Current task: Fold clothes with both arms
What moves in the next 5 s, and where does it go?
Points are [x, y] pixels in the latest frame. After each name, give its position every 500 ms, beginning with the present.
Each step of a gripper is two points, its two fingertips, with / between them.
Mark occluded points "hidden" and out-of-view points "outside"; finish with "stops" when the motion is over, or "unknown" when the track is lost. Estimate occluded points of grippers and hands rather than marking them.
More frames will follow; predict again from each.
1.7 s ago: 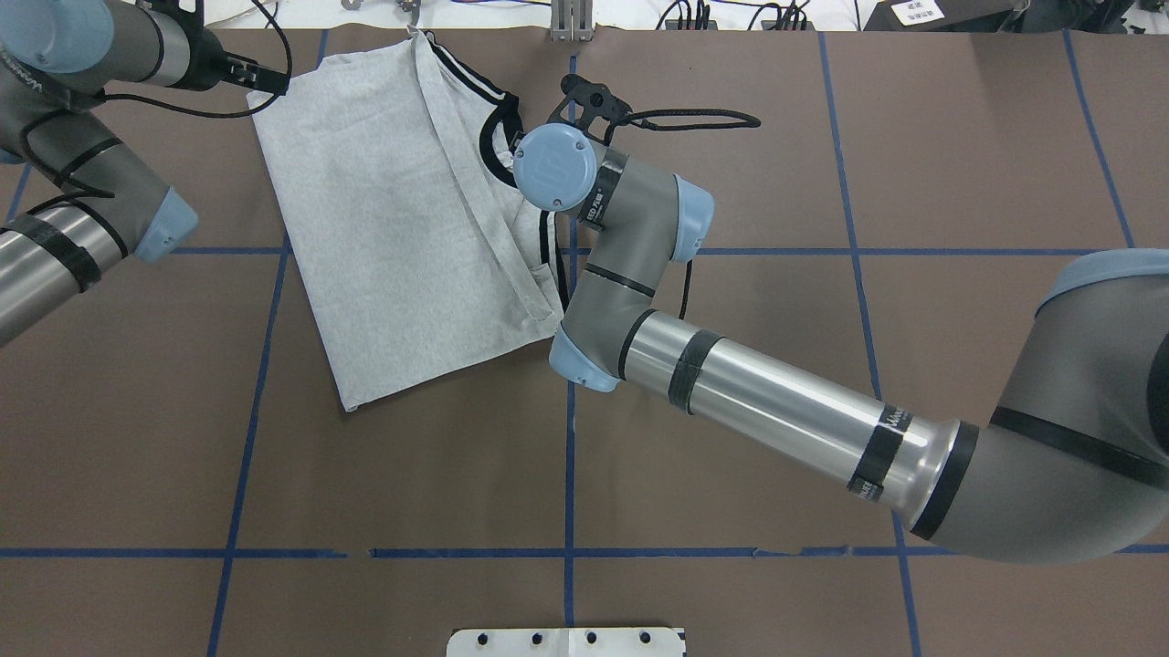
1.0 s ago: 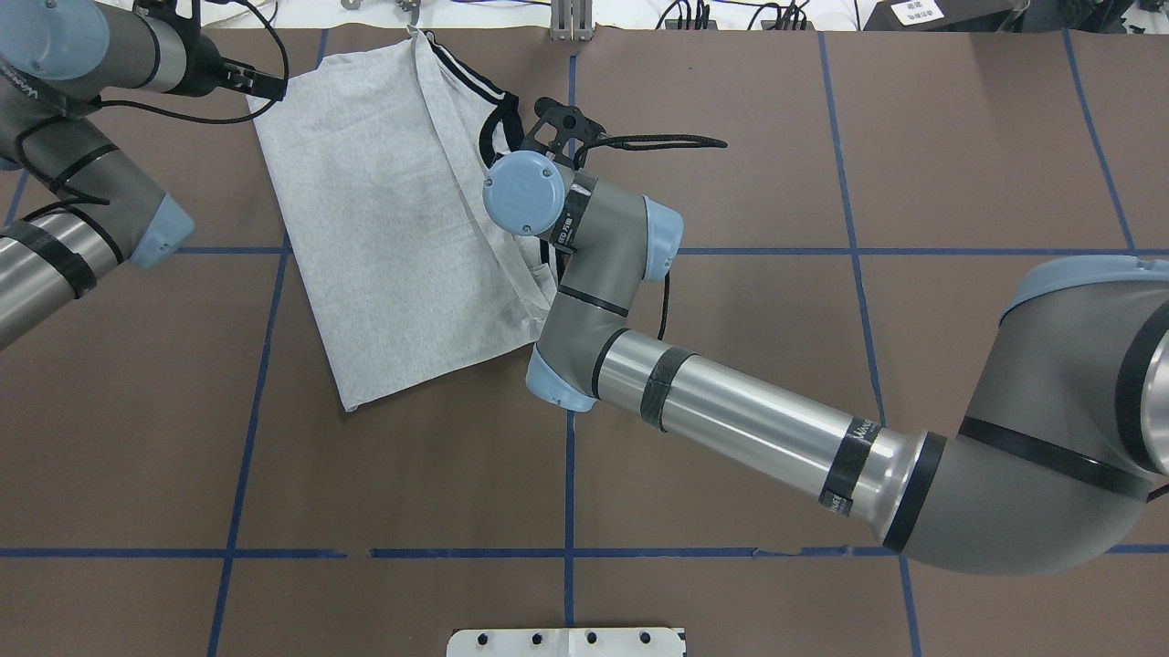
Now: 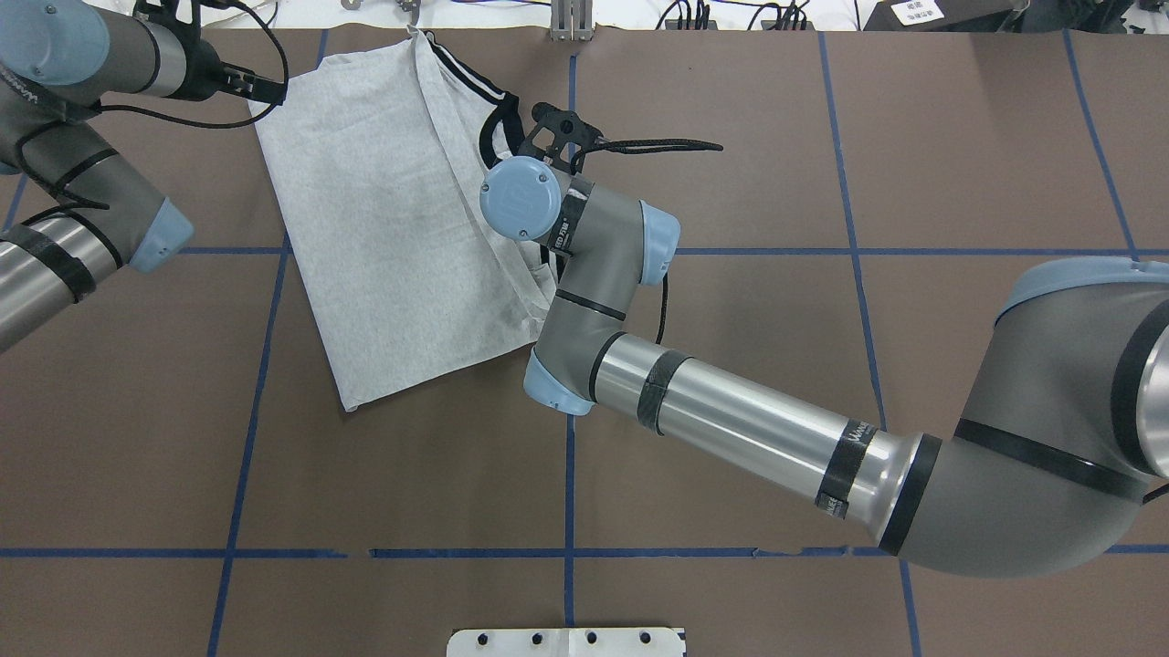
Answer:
grey shirt with black trim: [404, 221] [404, 221] [429, 241] [470, 273] [512, 305] [532, 309] [543, 307] stops
robot's right gripper: [533, 182]/[561, 197] [545, 189]/[548, 190] [535, 197]/[538, 198] [564, 261]/[567, 262] [648, 332]/[650, 333] [674, 330]/[677, 330] [684, 315]/[687, 316] [639, 312]/[682, 319] [583, 359]/[652, 358] [599, 399]/[665, 388] [625, 400]/[691, 385]

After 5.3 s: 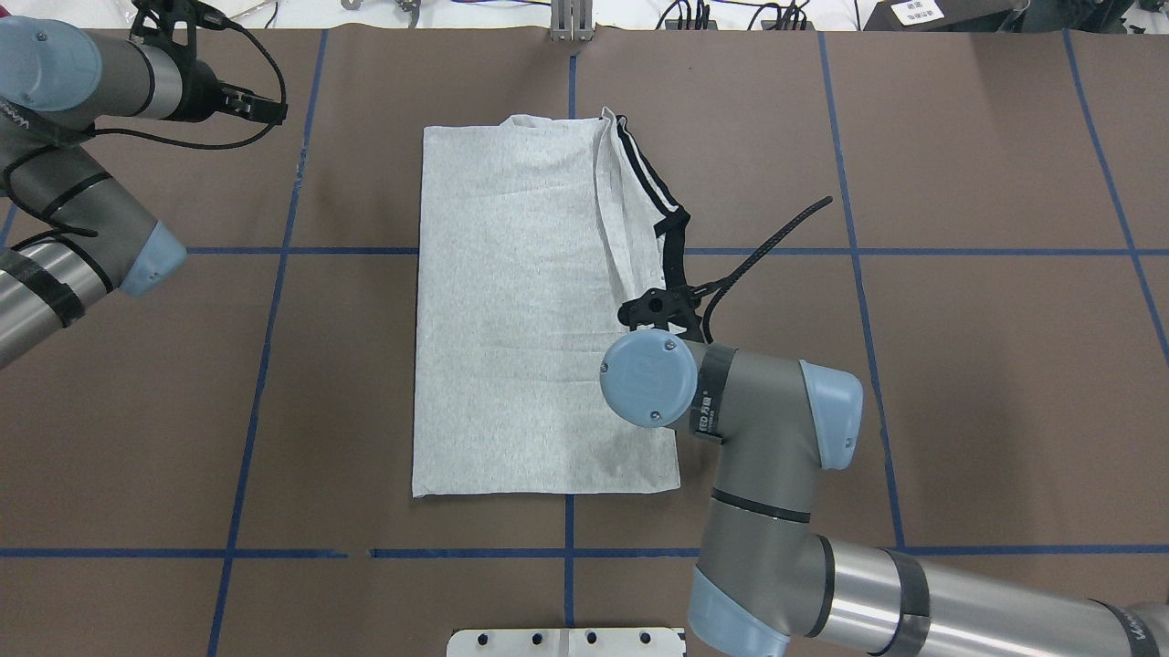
robot's left gripper: [226, 89]/[284, 111] [228, 90]/[286, 111] [248, 100]/[305, 114] [278, 220]/[332, 221] [324, 351]/[377, 337] [374, 428]/[419, 404] [399, 464]/[441, 441] [410, 486]/[448, 464] [414, 488]/[451, 467] [419, 487]/[452, 468] [432, 477]/[445, 470]
robot's right gripper: [668, 399]/[734, 382] [722, 385]/[788, 366] [662, 353]/[732, 344] [655, 366]/[725, 382] [645, 401]/[707, 435] [673, 422]/[726, 460] stops

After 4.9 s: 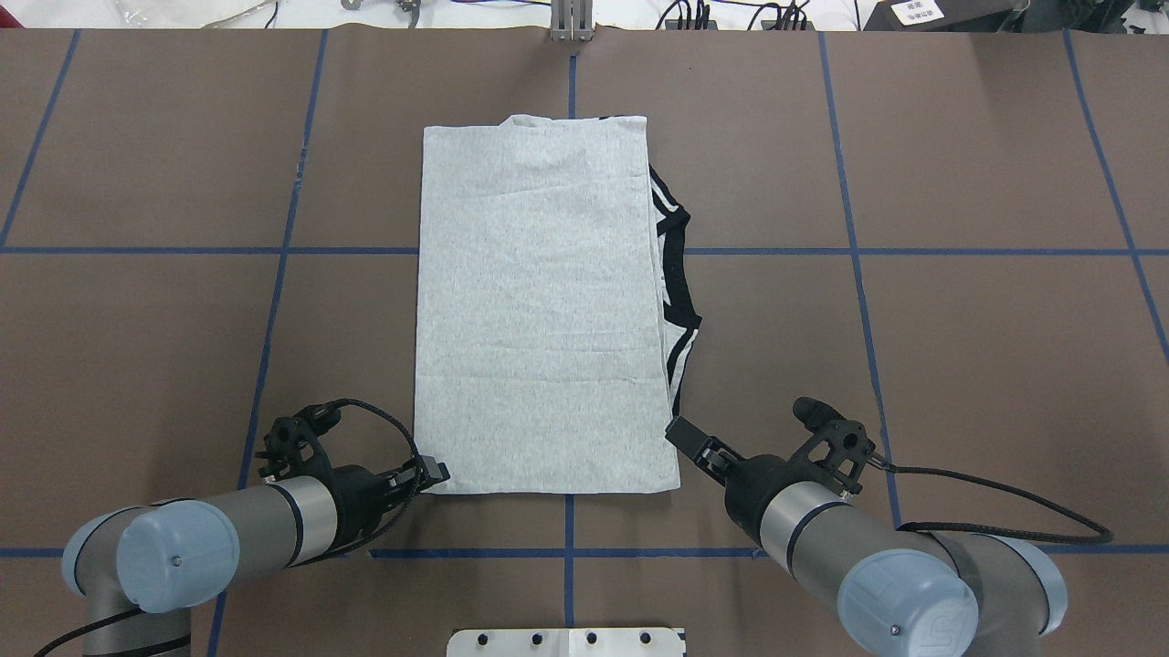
grey shirt with black trim: [546, 307] [546, 307] [546, 307] [546, 307] [546, 307] [546, 307] [551, 312] [552, 311] [552, 309] [553, 309] [560, 331]
robot's left gripper: [430, 479]/[446, 470] [433, 476]/[443, 471] [437, 471]/[439, 470] [438, 469]/[440, 468] [439, 467]/[441, 466] [439, 467]/[441, 466] [439, 467]/[441, 466] [439, 467]/[441, 466] [440, 467]/[441, 466] [442, 467]/[443, 467] [458, 467]/[459, 466]
robot's right gripper: [672, 425]/[724, 462] [672, 427]/[724, 464] [640, 424]/[688, 463] [614, 418]/[656, 459] [619, 426]/[661, 466] [613, 444]/[656, 484] [613, 456]/[656, 496] [615, 449]/[654, 488] [605, 433]/[633, 465] [616, 437]/[621, 443] [624, 437]/[629, 442]

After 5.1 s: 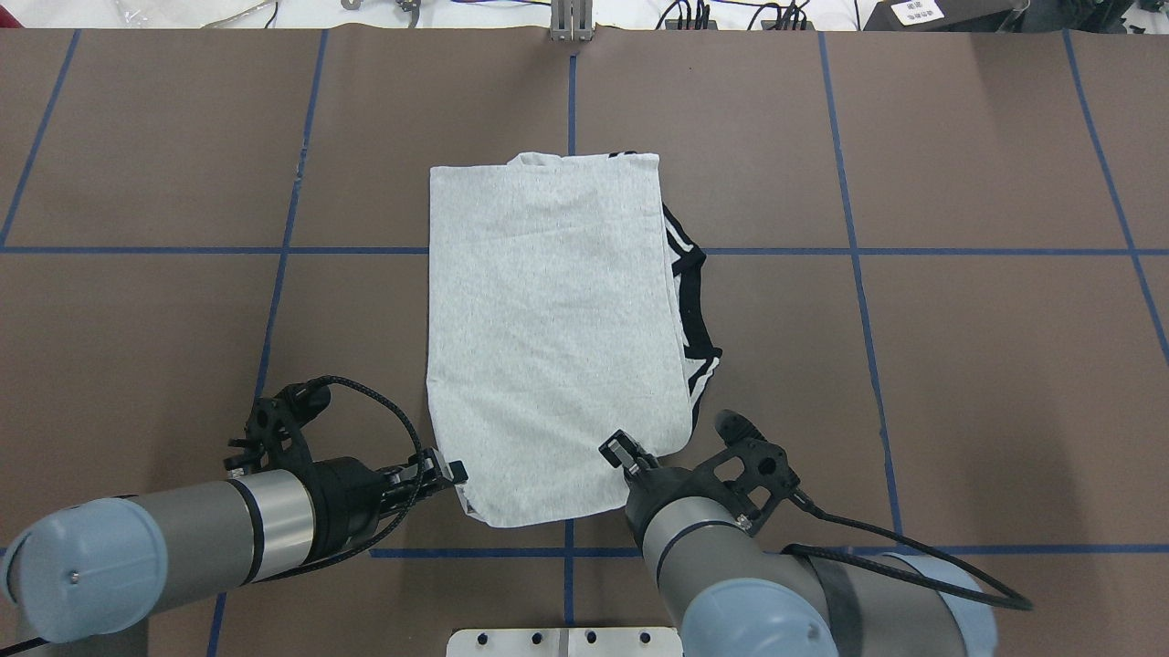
grey shirt with black trim: [563, 338] [584, 400] [582, 370] [583, 350] [583, 343] stops
robot's left gripper: [461, 471]/[463, 470] [454, 499]/[456, 497] [484, 416]/[486, 415] [468, 305]/[470, 304] [462, 300]/[464, 299] [434, 284]/[469, 278] [404, 266]/[468, 260] stops
robot's right gripper: [628, 451]/[634, 457] [657, 496]/[665, 502] [649, 412]/[656, 417] [647, 330]/[653, 335] [629, 298]/[634, 302] [619, 271]/[652, 294] [577, 280]/[638, 316] [585, 316]/[644, 346] [633, 218]/[689, 243] [676, 139]/[735, 159] [642, 179]/[698, 201]

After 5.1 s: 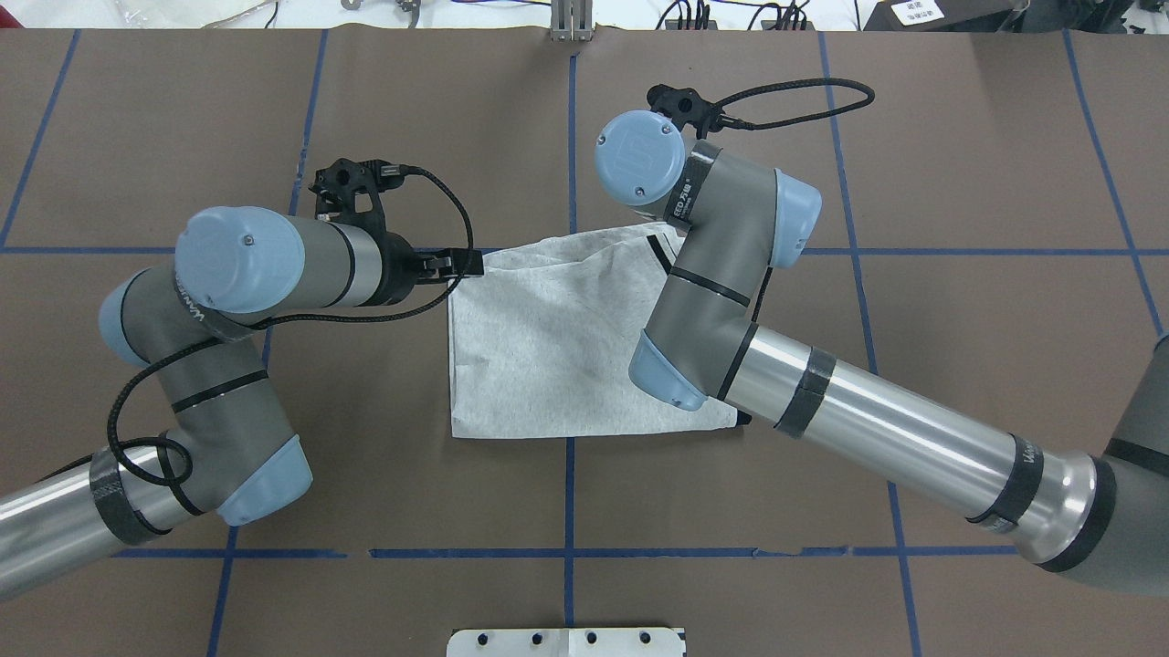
robot's left gripper: [415, 276]/[478, 269] [481, 334]/[544, 326] [525, 328]/[583, 317] [528, 270]/[584, 255] [468, 186]/[522, 166] [420, 172]/[481, 162] [226, 169]/[303, 186] outside outside outside outside
robot's right gripper: [637, 188]/[693, 210] [648, 167]/[712, 186] [677, 155]/[744, 169] [687, 160]/[753, 174] [690, 163]/[756, 177] [692, 166]/[760, 177] [827, 141]/[905, 132] [1127, 148]/outside outside outside outside

